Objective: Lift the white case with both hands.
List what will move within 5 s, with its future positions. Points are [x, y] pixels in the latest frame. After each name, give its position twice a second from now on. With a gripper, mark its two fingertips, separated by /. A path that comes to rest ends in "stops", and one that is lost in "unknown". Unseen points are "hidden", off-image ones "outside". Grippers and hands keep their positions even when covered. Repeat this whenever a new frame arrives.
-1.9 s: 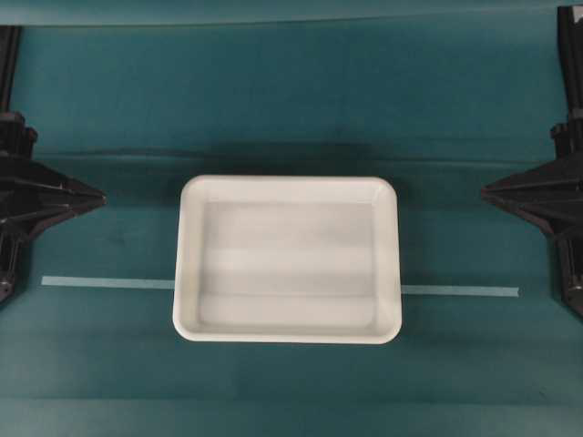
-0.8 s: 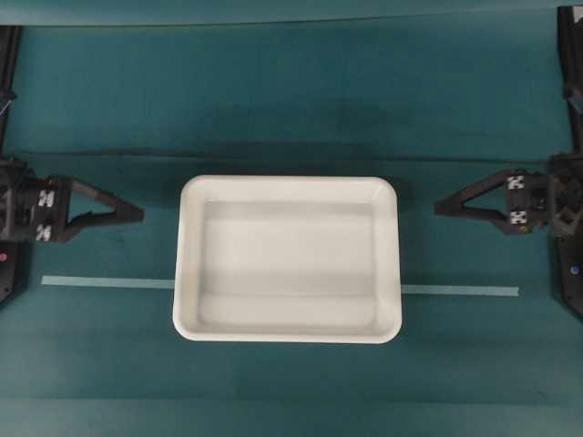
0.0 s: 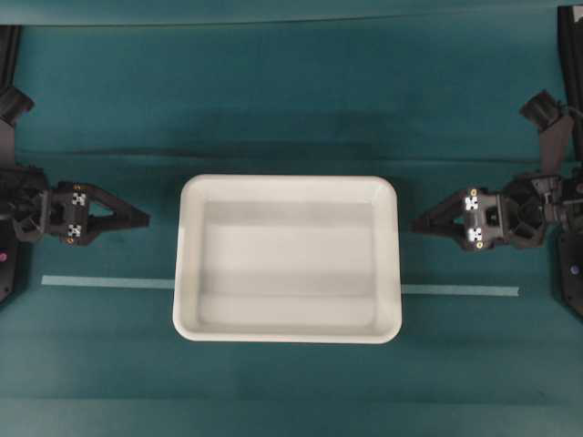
white plastic case: [288, 259] [288, 259] [288, 259] [288, 259] [288, 259] [288, 259] [290, 259] [290, 259] [292, 259] [294, 258] [295, 247]
robot's left gripper: [142, 215]/[156, 219] [142, 229]/[159, 233] [161, 252]/[179, 261] [168, 244]/[189, 251] [182, 236]/[203, 245] [186, 240]/[208, 249] [194, 246]/[203, 250] [196, 248]/[201, 250] [199, 247]/[203, 247] [197, 243]/[201, 244] [190, 233]/[193, 233]
robot's right gripper: [407, 226]/[431, 222] [410, 235]/[434, 233] [406, 238]/[427, 239] [397, 241]/[420, 241] [376, 242]/[399, 242] [369, 245]/[393, 245] [382, 256]/[388, 256] [382, 256]/[388, 258] [383, 254]/[389, 256] [391, 255]/[396, 257] [408, 241]/[413, 244]

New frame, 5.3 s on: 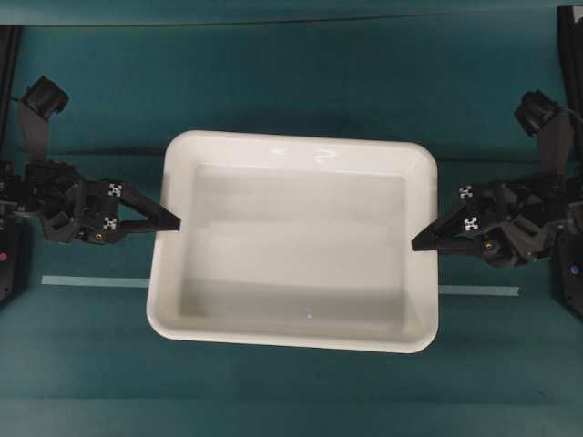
white plastic case: [295, 240] [302, 228] [315, 207] [315, 200] [316, 193] [316, 186] [309, 220] [296, 233] [286, 242] [291, 248] [293, 250]
robot's left gripper: [184, 225]/[187, 224] [181, 212]/[183, 211] [182, 192]/[184, 190] [168, 164]/[168, 161] [162, 151]/[162, 147] [171, 174]/[173, 172] [190, 214]/[193, 213] [176, 227]/[180, 227] [171, 235]/[176, 235] [178, 241]/[183, 241] [185, 241]/[189, 241]
robot's right gripper: [410, 236]/[414, 239] [429, 221]/[432, 225] [460, 196]/[461, 201] [492, 167]/[491, 173] [504, 155]/[502, 162] [470, 183]/[472, 188] [432, 215]/[436, 217] [406, 227]/[412, 229] [392, 244]/[399, 245] [395, 250]/[402, 251] [397, 248]/[404, 249]

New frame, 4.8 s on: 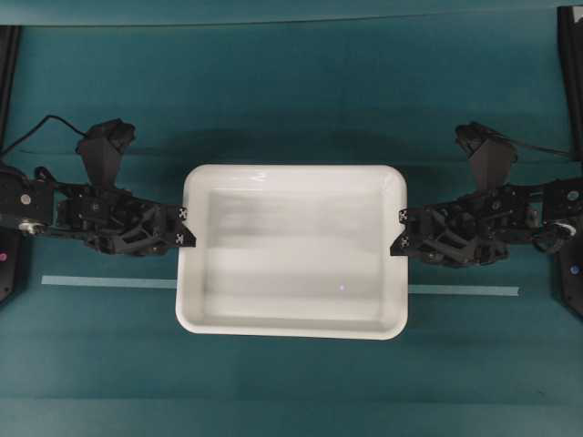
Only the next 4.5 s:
robot's left gripper: [182, 241]/[186, 241] [185, 241]/[189, 240] [165, 239]/[209, 238] [168, 223]/[206, 230] [160, 196]/[182, 226] [142, 167]/[147, 223] [110, 141]/[103, 207] [82, 125]/[70, 198] stops
robot's right gripper: [396, 249]/[403, 250] [392, 245]/[410, 248] [383, 243]/[425, 250] [390, 233]/[430, 237] [414, 206]/[435, 178] [465, 195]/[474, 134] [507, 186]/[510, 115] [531, 181]/[529, 105] [530, 185]/[528, 109] [529, 185]/[527, 110]

